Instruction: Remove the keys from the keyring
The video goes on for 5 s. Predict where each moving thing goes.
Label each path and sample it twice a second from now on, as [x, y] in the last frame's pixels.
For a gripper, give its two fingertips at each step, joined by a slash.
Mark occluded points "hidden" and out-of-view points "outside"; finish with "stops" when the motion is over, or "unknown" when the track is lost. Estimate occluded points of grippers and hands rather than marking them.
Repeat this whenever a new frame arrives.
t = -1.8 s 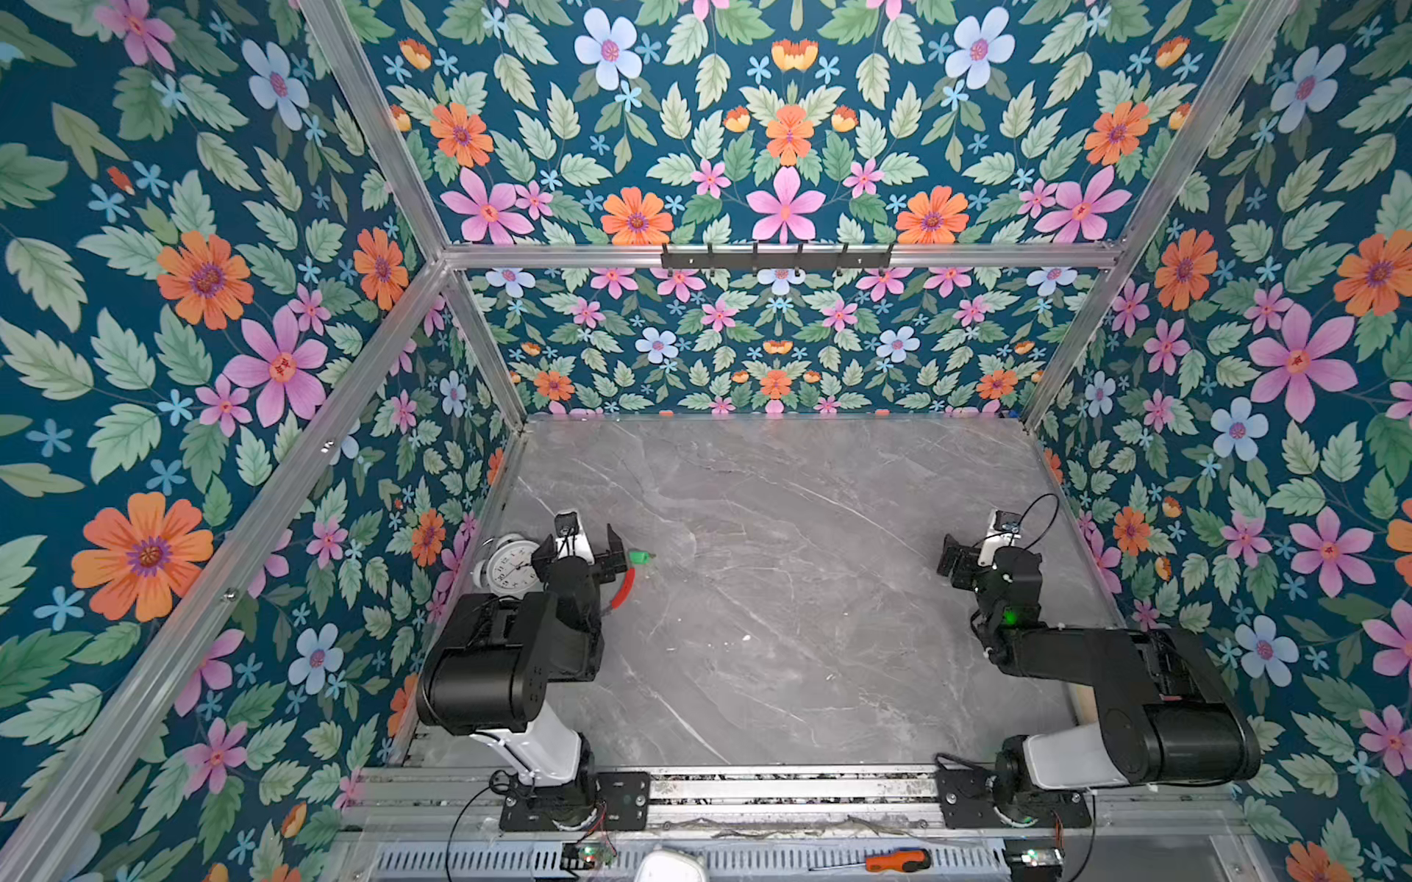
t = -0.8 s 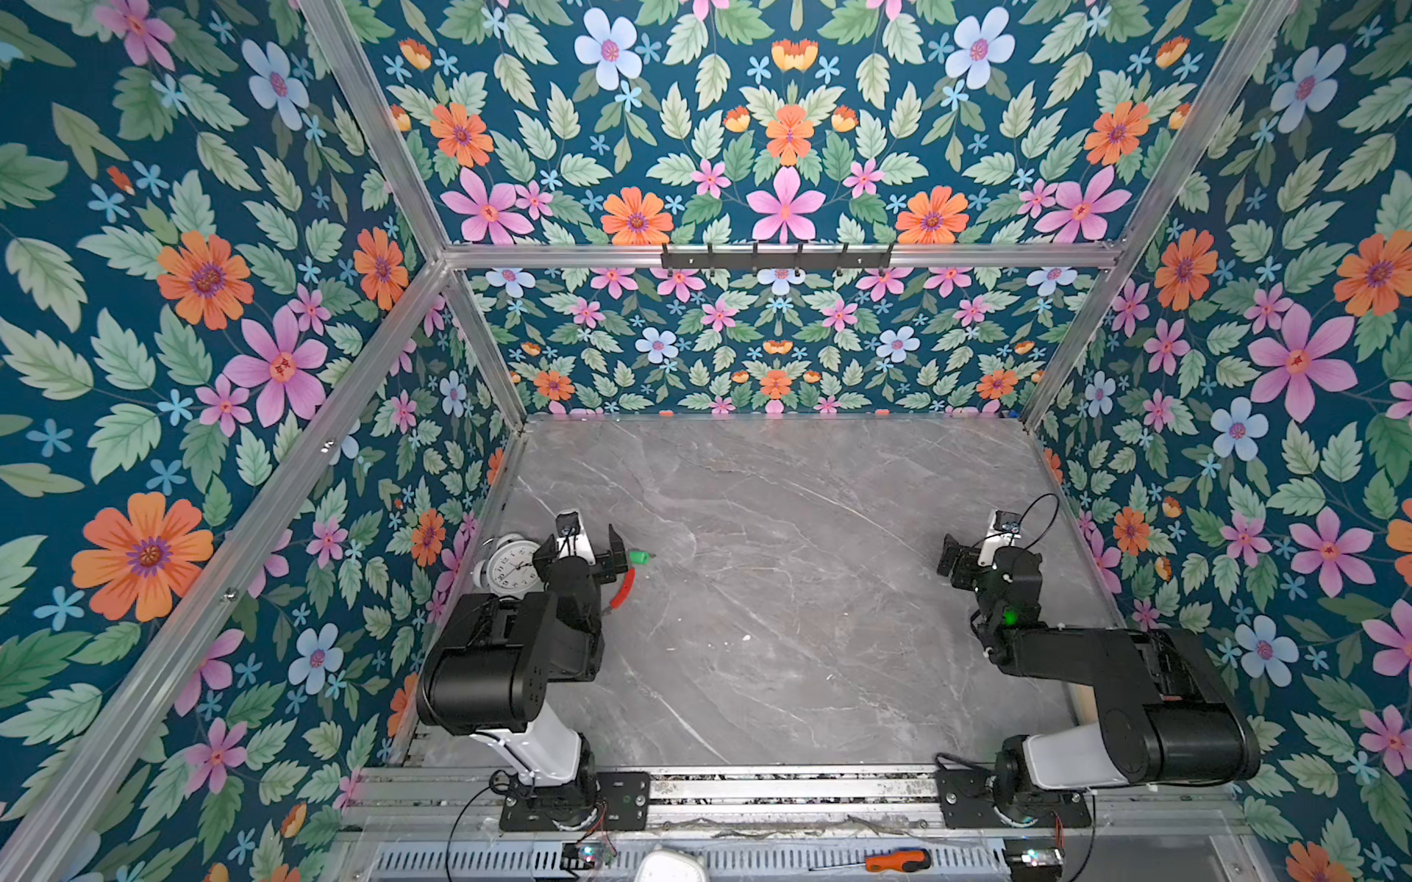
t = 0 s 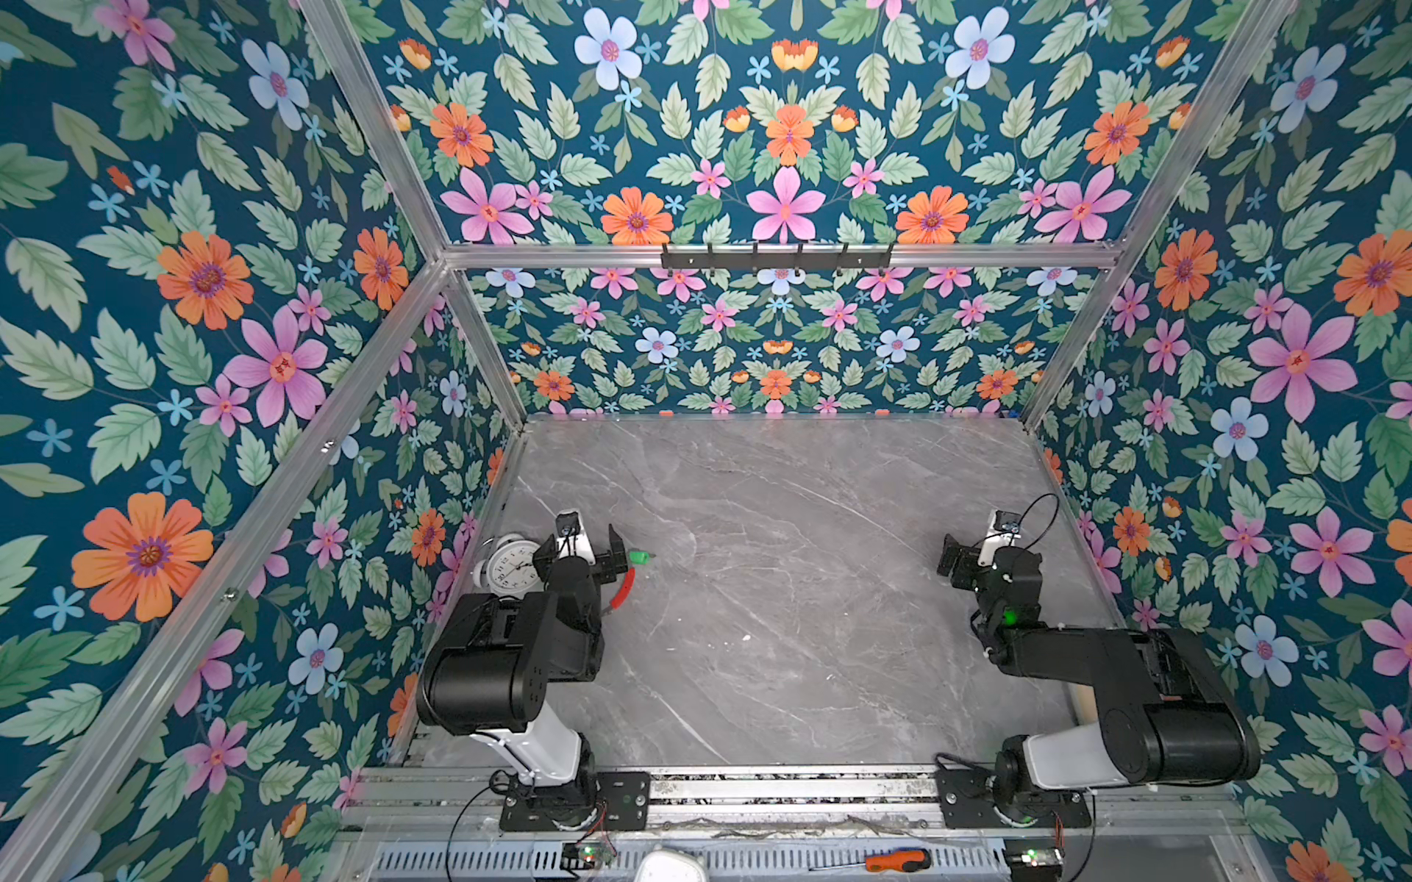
robot's left gripper: [551, 536]/[605, 527] [547, 536]/[601, 526] [528, 516]/[583, 496] [535, 512]/[570, 477] [586, 545]/[608, 524] [597, 543]/[612, 528] [607, 547]/[616, 538] [612, 543]/[619, 536] [601, 545]/[613, 533] [606, 564]/[614, 554] [611, 554]/[616, 549]
robot's right gripper: [950, 538]/[1004, 548] [950, 535]/[1004, 544] [966, 512]/[1024, 529] [962, 536]/[997, 575] [905, 553]/[935, 574] stops

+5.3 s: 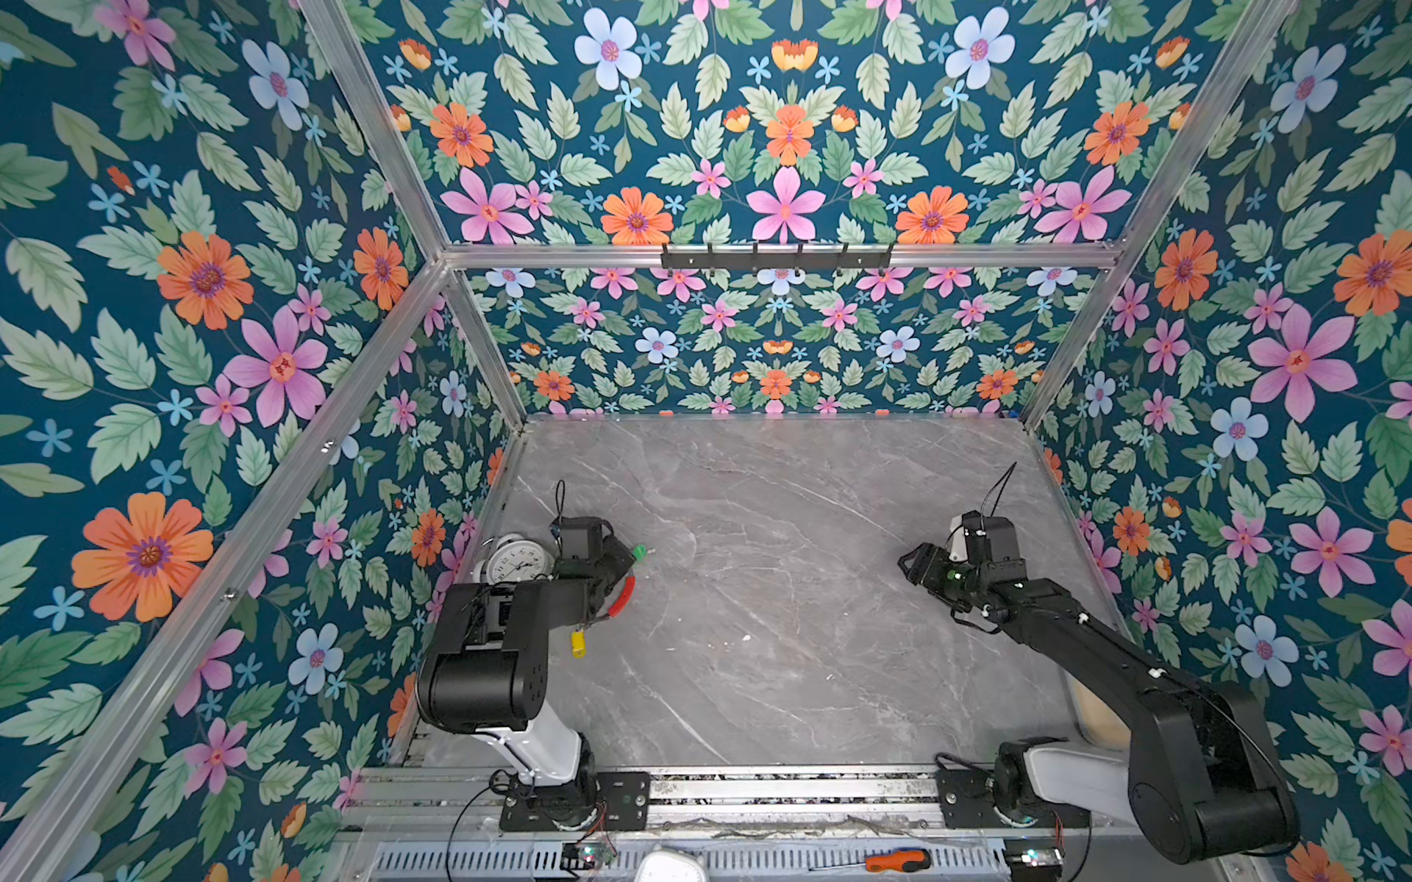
metal keyring with red grip and green and yellow keys: [607, 591] [625, 576] [746, 542] [793, 564] [802, 581] [801, 596] [805, 604] [813, 607] [821, 611] [821, 625] [825, 650]
robot's left gripper: [618, 554]/[618, 554] [634, 530]/[634, 530] [721, 508]/[721, 508] [789, 527]/[789, 527] [810, 546]/[810, 546] [812, 541]/[812, 541] [806, 533]/[806, 533] [807, 537]/[807, 537] [829, 560]/[829, 560] [832, 588]/[832, 588] [834, 590]/[834, 590]
robot's right gripper: [901, 561]/[929, 579] [896, 558]/[923, 577] [880, 560]/[901, 570] [845, 572]/[863, 561] [847, 571]/[854, 558] [835, 569]/[839, 553] [854, 563]/[865, 548] [856, 569]/[869, 554] [847, 581]/[859, 561] [841, 599]/[844, 579] [835, 595]/[836, 586]

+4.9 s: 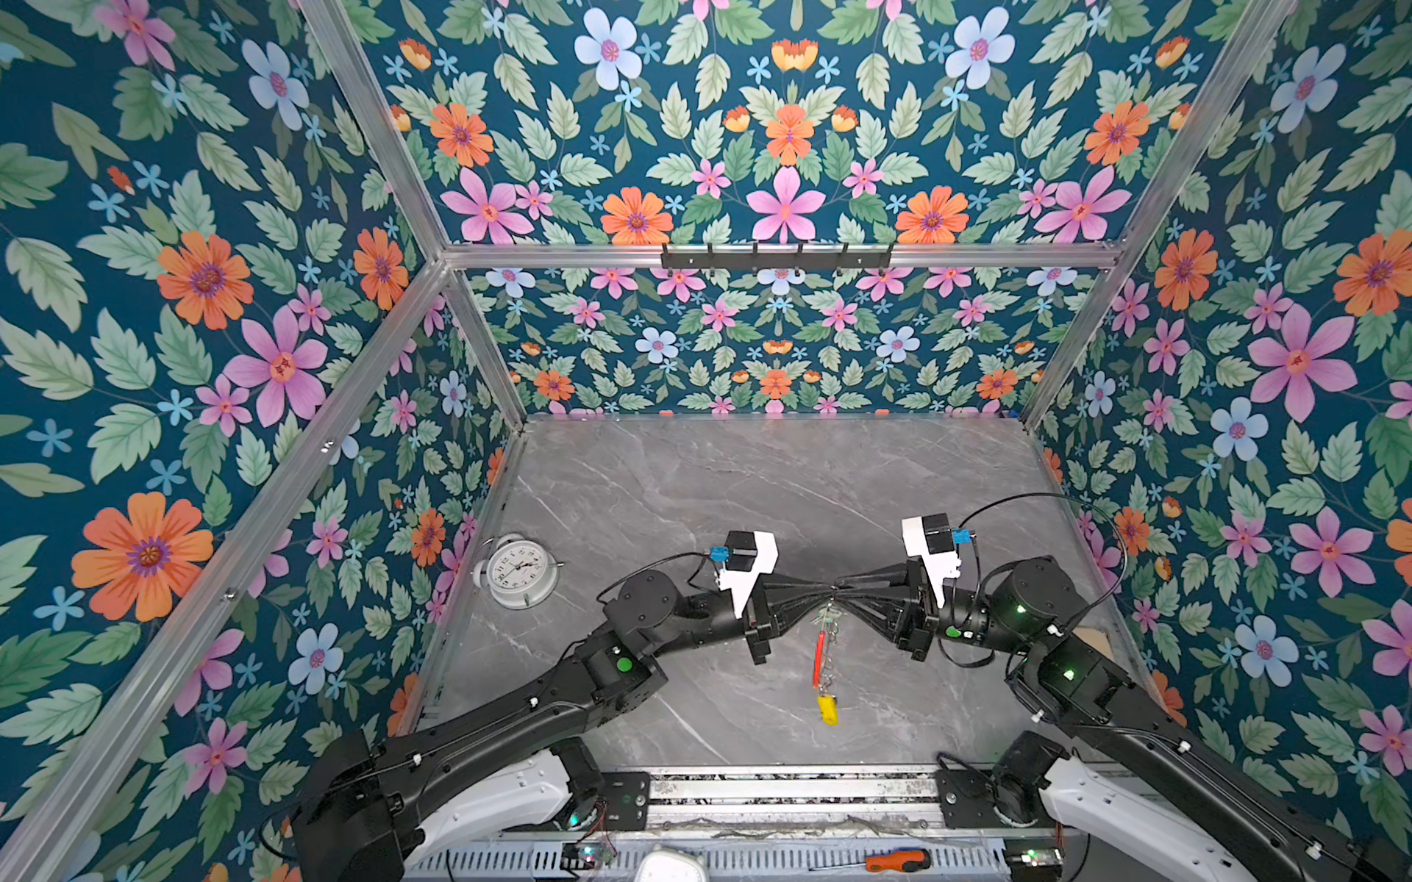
metal keyring with red grip and green and yellow keys: [825, 650] [827, 647] [831, 634] [834, 621] [829, 619] [821, 617] [813, 616] [815, 604] stops
robot's left gripper: [833, 591]/[833, 591] [836, 585]/[836, 585] [808, 555]/[814, 572] [819, 567]/[824, 581] [829, 577]/[830, 582] [828, 579]/[828, 579] [810, 560]/[810, 560] [807, 545]/[807, 545] stops
robot's right gripper: [836, 595]/[837, 584] [834, 589]/[834, 588] [838, 588]/[838, 587] [839, 588]/[839, 587] [839, 583]/[840, 582] [839, 581]/[840, 580] [844, 586]/[853, 562] [820, 589]/[833, 563] [818, 568]/[826, 558] [821, 567]/[822, 565] [816, 575]/[818, 573]

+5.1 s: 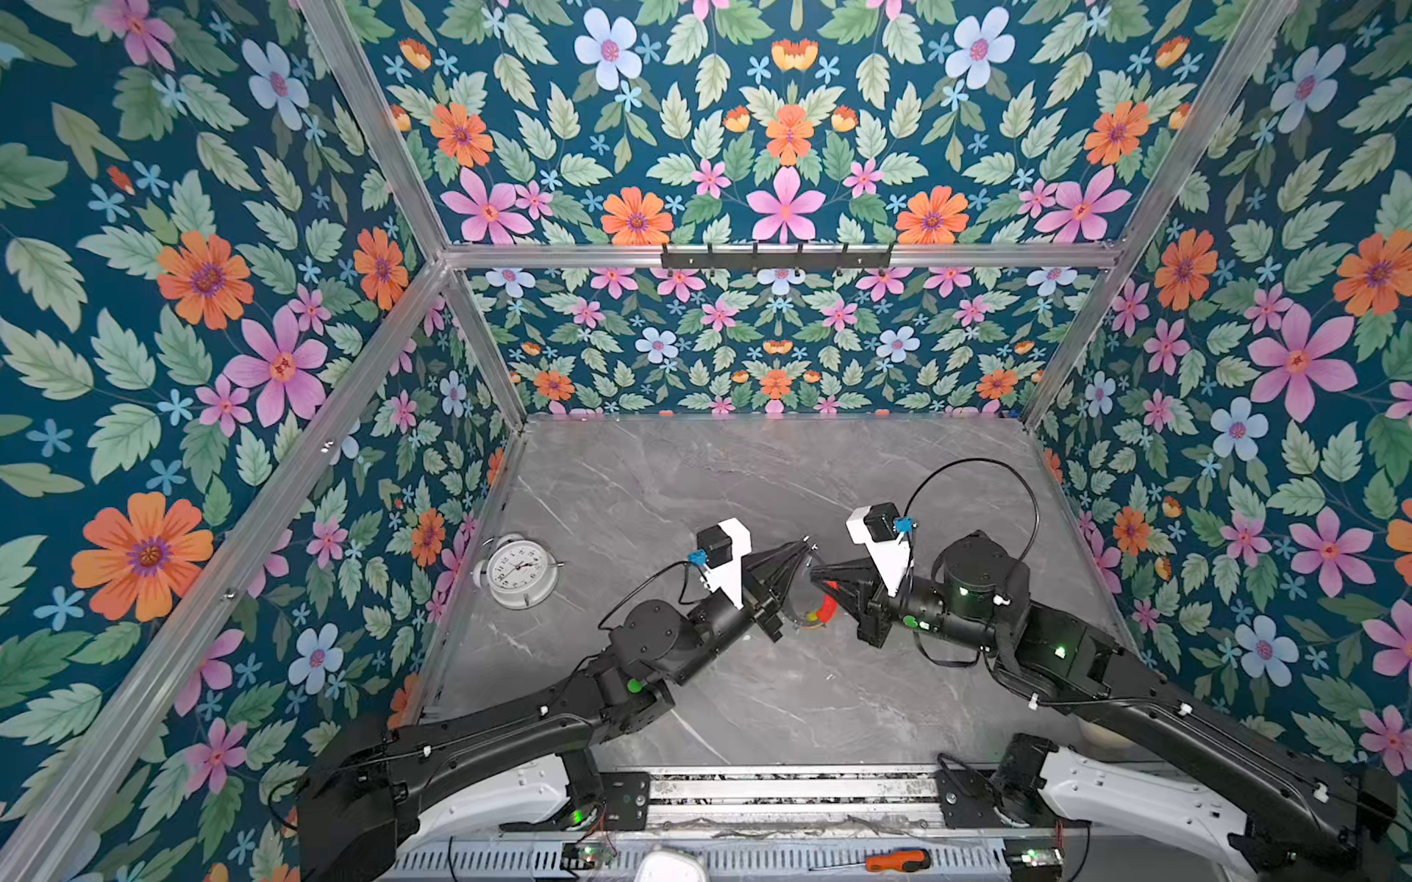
metal keyring with red grip and green and yellow keys: [816, 595] [814, 613] [812, 631] [812, 631] [812, 631] [816, 631] [834, 631] [838, 628] [838, 647] [832, 631] [823, 610]
robot's left gripper: [806, 544]/[806, 544] [796, 554]/[796, 554] [806, 572]/[806, 572] [807, 576]/[807, 576] [807, 573]/[807, 573] [788, 539]/[802, 561] [828, 569]/[834, 586] [839, 591]/[840, 598] [845, 597]/[845, 597] [835, 586]/[835, 586] [820, 569]/[820, 569]
robot's right gripper: [812, 576]/[814, 574] [833, 596]/[846, 566] [831, 568]/[830, 547] [823, 576]/[821, 564] [817, 573]/[817, 572] [832, 575]/[832, 574] [847, 587]/[848, 586] [849, 592]/[849, 590] [847, 593]/[848, 592] [845, 587]/[851, 571] [850, 581]/[859, 555]

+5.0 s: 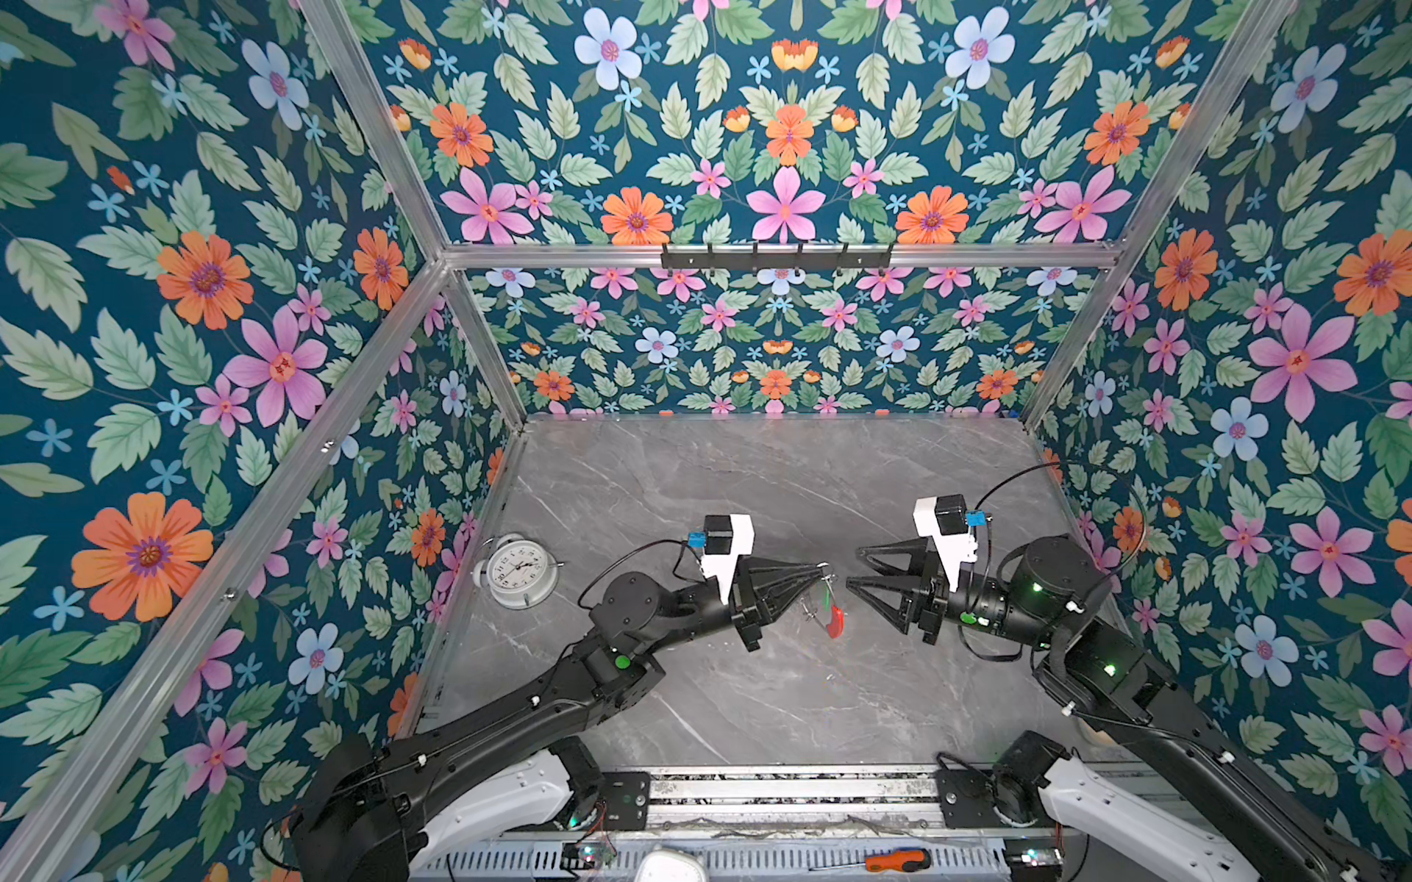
robot's right gripper: [849, 580]/[858, 555] [833, 598]/[836, 572] [830, 596]/[831, 588] [828, 600]/[828, 596] [840, 615]/[841, 591] [847, 580]/[849, 555] [824, 576]/[824, 559] [818, 586]/[818, 578] [817, 580]/[817, 579] [828, 587]/[828, 586] [831, 593]/[831, 592]

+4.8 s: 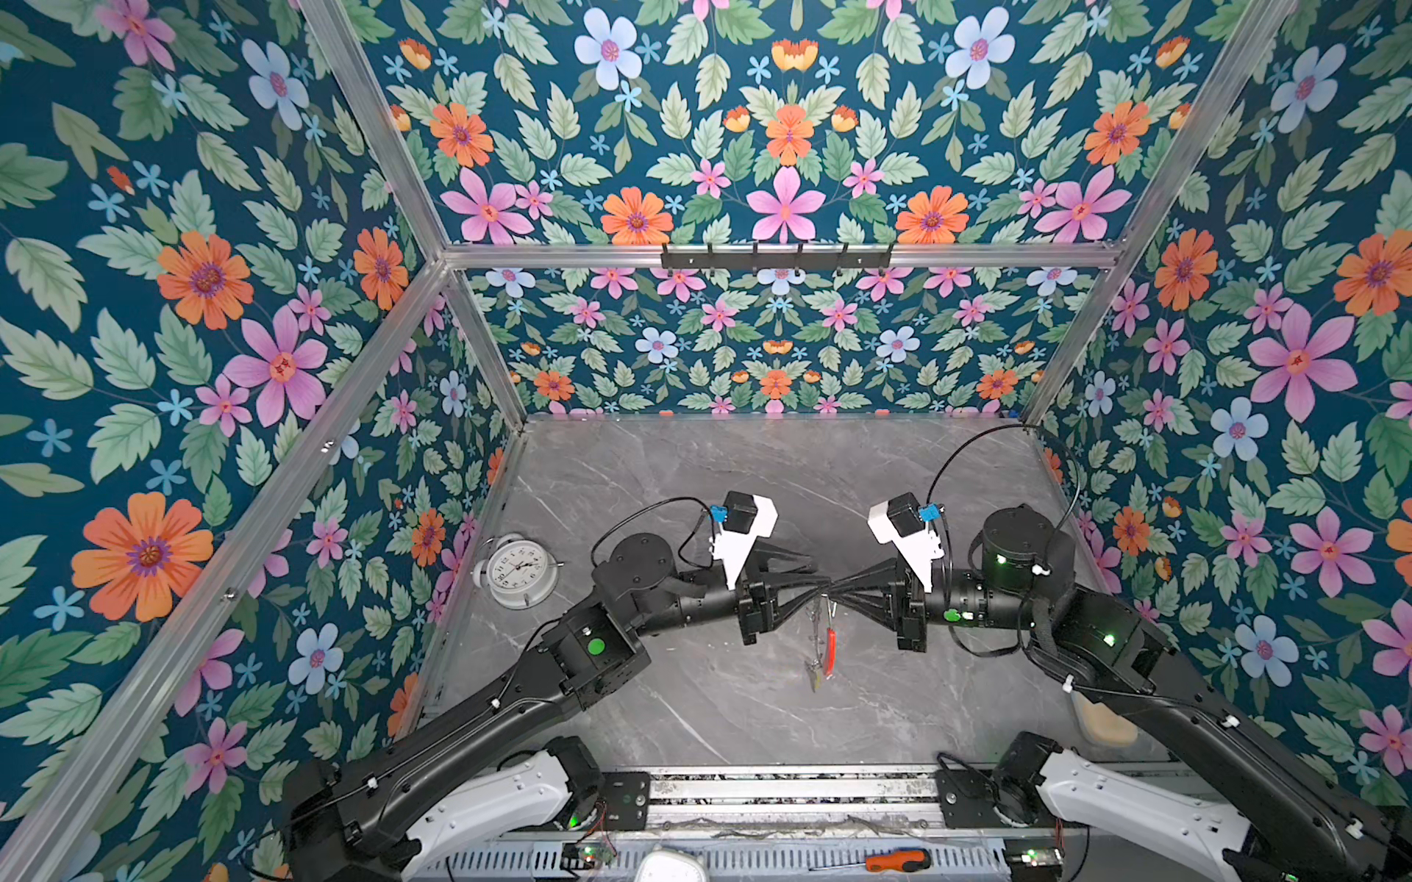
robot's left gripper: [822, 564]/[830, 581] [830, 583]/[833, 588] [827, 589]/[827, 589] [819, 585]/[819, 585] [814, 583]/[814, 583] [811, 581]/[811, 581] [811, 576]/[812, 578] [812, 563]/[822, 589] [826, 584]/[829, 590] [832, 598]/[832, 598] [825, 599]/[825, 599]
robot's right gripper: [830, 592]/[830, 591] [831, 588]/[832, 587] [829, 590]/[831, 585] [839, 588]/[845, 560] [827, 584]/[830, 560] [819, 585]/[818, 577] [819, 583]/[819, 582] [836, 589]/[836, 588] [838, 595]/[838, 594] [837, 593]/[838, 592] [835, 595]/[840, 581]

